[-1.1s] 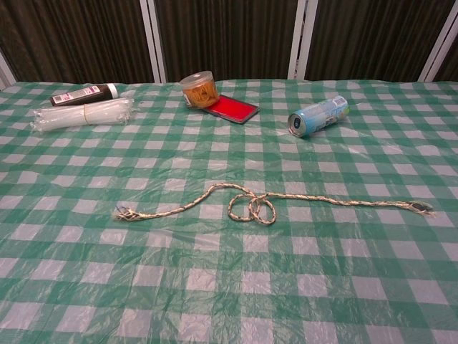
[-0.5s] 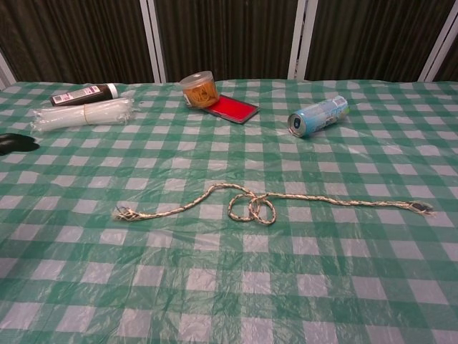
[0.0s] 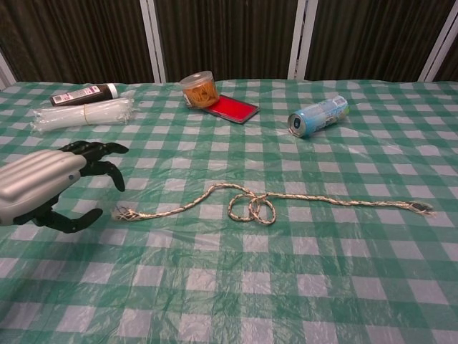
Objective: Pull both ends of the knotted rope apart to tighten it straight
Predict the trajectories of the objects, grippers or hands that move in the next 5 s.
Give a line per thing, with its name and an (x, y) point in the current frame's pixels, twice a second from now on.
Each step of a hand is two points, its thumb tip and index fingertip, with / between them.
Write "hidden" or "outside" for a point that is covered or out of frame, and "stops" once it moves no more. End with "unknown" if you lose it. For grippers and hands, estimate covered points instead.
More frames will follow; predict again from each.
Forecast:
beige braided rope: (263, 204) (263, 204) (263, 204) (263, 204) (263, 204) (260, 204) (259, 204) (259, 204) (259, 204) (265, 205) (276, 203)
left robot hand: (101, 211)/(122, 190) (124, 217)/(135, 206) (137, 224)/(147, 211) (135, 221)/(138, 214) (130, 219)/(130, 214) (121, 217)/(119, 213) (117, 215)/(116, 210) (118, 215)/(117, 210) (118, 214)/(117, 209) (106, 205)/(104, 200) (89, 192)/(88, 187)
right robot hand: outside outside outside outside outside (442, 216)/(409, 178) (401, 208)/(390, 193) (399, 208)/(394, 199) (399, 209)/(397, 204) (424, 199)/(424, 194) (456, 186)/(456, 180)

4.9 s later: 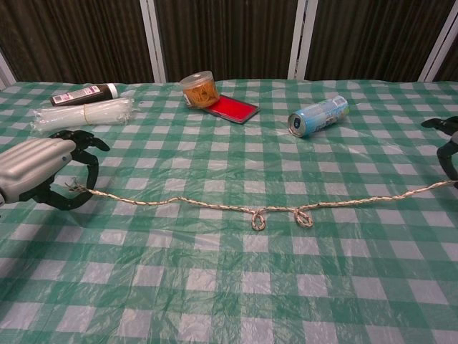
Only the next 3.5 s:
beige braided rope: (273, 206) (287, 193) (297, 186) (300, 189) (301, 197) stops
left robot hand: (91, 193)/(89, 188) (82, 188)/(80, 183) (80, 191)/(79, 186) (81, 191)/(79, 187) (82, 195)/(81, 191) (84, 200)/(89, 185) (68, 194)/(74, 166) (18, 157)/(17, 105)

